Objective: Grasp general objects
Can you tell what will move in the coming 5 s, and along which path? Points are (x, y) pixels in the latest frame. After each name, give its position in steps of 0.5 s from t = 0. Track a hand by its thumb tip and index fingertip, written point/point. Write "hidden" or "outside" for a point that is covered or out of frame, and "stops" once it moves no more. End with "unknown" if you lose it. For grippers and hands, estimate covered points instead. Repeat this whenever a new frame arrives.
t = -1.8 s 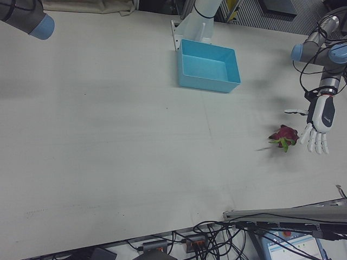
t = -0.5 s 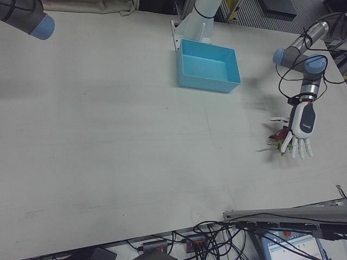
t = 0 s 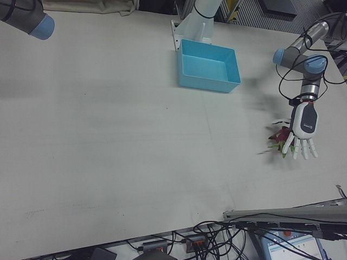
pink dragon fruit: (284, 139) (285, 137) (285, 135) (285, 132) (285, 129) stops
metal reacher grabber tool: (342, 193) (342, 193) (342, 193) (342, 193) (342, 193) (342, 193) (340, 190) (331, 178) (326, 173) (329, 179) (332, 184)
white five-fingered robot hand: (272, 122)/(284, 152) (272, 125)/(282, 150) (271, 127)/(281, 147) (272, 128)/(280, 144) (275, 128)/(281, 137) (271, 117)/(279, 143) (269, 109)/(277, 148) (273, 110)/(278, 146) (275, 110)/(279, 146) (276, 110)/(280, 145) (277, 110)/(282, 145)

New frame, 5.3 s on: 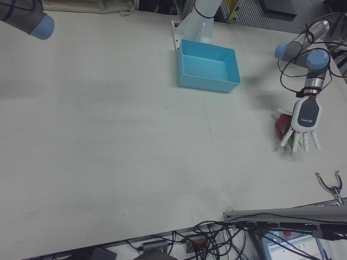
pink dragon fruit: (287, 128) (288, 125) (290, 119) (293, 113) (298, 108) (304, 104) (271, 77) (232, 46) (216, 37) (208, 35) (208, 45)
white five-fingered robot hand: (278, 110)/(282, 145) (277, 109)/(285, 137) (279, 111)/(286, 130) (282, 115)/(288, 125) (288, 113)/(292, 120) (296, 106)/(297, 113) (262, 72)/(262, 79) (223, 35)/(220, 40) (215, 21)/(204, 22) (219, 20)/(202, 19) (246, 57)/(236, 60)

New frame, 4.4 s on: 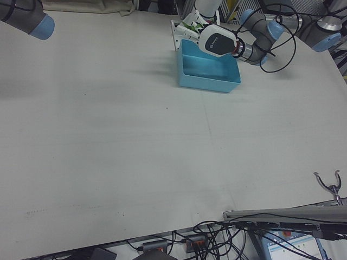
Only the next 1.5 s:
pink dragon fruit: (208, 33) (208, 43) (208, 53) (208, 61)
white five-fingered robot hand: (215, 13)/(196, 12) (241, 50)/(230, 52) (268, 88)/(264, 93) (291, 120)/(294, 128)

